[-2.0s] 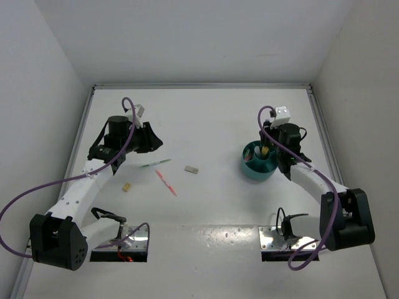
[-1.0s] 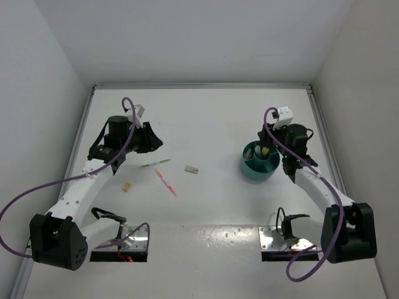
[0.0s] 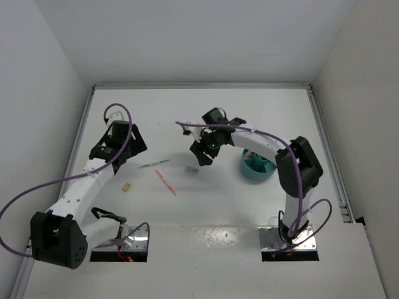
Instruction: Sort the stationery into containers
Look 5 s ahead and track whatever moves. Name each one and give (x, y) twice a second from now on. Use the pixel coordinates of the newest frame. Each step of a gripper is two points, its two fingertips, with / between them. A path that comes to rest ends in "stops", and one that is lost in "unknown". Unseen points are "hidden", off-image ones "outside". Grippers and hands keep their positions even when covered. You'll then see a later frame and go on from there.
grey eraser: (191, 169) hidden hidden hidden hidden hidden hidden hidden hidden (269, 166) (269, 166)
robot's left gripper: (125, 152)/(142, 145) (109, 153)/(125, 143) (108, 153)/(123, 143) (109, 153)/(123, 143) (114, 152)/(128, 143) (116, 150)/(130, 142) (116, 150)/(131, 141) (117, 150)/(131, 142) (117, 150)/(131, 142) (117, 149)/(130, 142) (123, 165)/(130, 159)
robot's right gripper: (201, 164)/(205, 153) (192, 173)/(196, 162) (191, 170)/(192, 169) (218, 132)/(219, 130) (273, 129)/(276, 128) (282, 151)/(285, 150) (274, 157)/(277, 155) (274, 157)/(277, 156) (272, 157)/(276, 155) (272, 159)/(277, 157) (257, 146)/(273, 138)

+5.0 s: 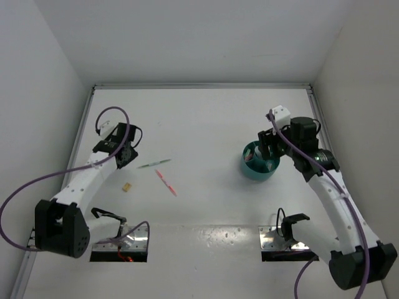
tan eraser: (127, 187) (127, 187) hidden hidden hidden hidden (235, 156) (273, 159) stops
robot's left gripper: (123, 162)/(129, 157) (124, 190)/(135, 180) (125, 190)/(133, 182) (123, 192)/(131, 184) (126, 188)/(129, 186) (155, 163)/(158, 161) (237, 162)/(239, 163) (272, 162)/(274, 164) stops
robot's right gripper: (259, 147)/(275, 139) (249, 148)/(264, 139) (249, 148)/(264, 138) (249, 148)/(265, 138) (249, 148)/(265, 138) (254, 147)/(264, 140) (294, 130)/(297, 130) (311, 126)/(315, 126) (318, 126)/(321, 127) stops

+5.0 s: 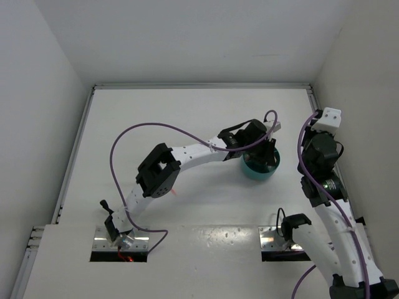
green pen: hidden hidden hidden (155, 163) (155, 163) (155, 163) (155, 163) (155, 163) (155, 163) (154, 157) (210, 143)
robot's left gripper: (272, 163)/(275, 165) (272, 162)/(277, 164) (258, 173)/(258, 173) (149, 153)/(159, 144) (148, 164)/(154, 153) (147, 168)/(151, 158) (146, 169)/(150, 160) (146, 168)/(149, 161) (146, 167)/(148, 163) (147, 154)/(147, 154) (222, 139)/(223, 139)
robot's right gripper: (318, 126)/(322, 127) (318, 127)/(321, 128) (316, 126)/(324, 128) (300, 128)/(304, 128) (297, 128)/(303, 128) (298, 128)/(304, 128) (300, 128)/(307, 128) (301, 128)/(307, 128) (302, 128)/(308, 128) (302, 128)/(308, 128) (303, 129)/(304, 129)

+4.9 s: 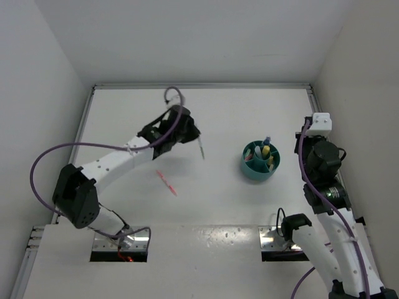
green pen: (199, 143) (241, 144) (254, 142) (256, 145) (256, 146) hidden (248, 164) stops
pink pen: (166, 183) (166, 183) (166, 183) (166, 183) (166, 183) (166, 183) hidden (166, 183) (166, 183) (166, 182) (176, 179)
robot's left gripper: (198, 132)/(199, 132) (250, 144)/(251, 144) (255, 137)/(256, 138) (258, 140)/(259, 140) (256, 143)/(258, 143) (252, 144)/(258, 146) (240, 142)/(240, 142) (154, 158)/(164, 147) (155, 177)/(160, 172) (160, 179)/(165, 175) (168, 173)/(169, 172)

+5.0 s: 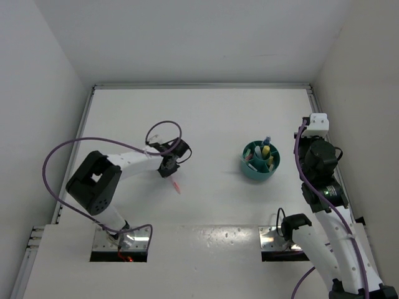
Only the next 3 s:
pink pen: (172, 180) (234, 161) (253, 150) (260, 149) hidden hidden (247, 163)
robot's left gripper: (168, 173)/(169, 172) (236, 154)/(237, 154) (256, 147)/(257, 148) (262, 145)/(263, 146) (257, 144)/(265, 148) (261, 144)/(261, 144) (195, 113)/(219, 117)
robot's right gripper: (302, 130)/(306, 130) (302, 130)/(305, 130) (301, 130)/(305, 130) (301, 131)/(304, 131) (301, 131)/(304, 131) (291, 131)/(315, 131) (283, 133)/(311, 131)

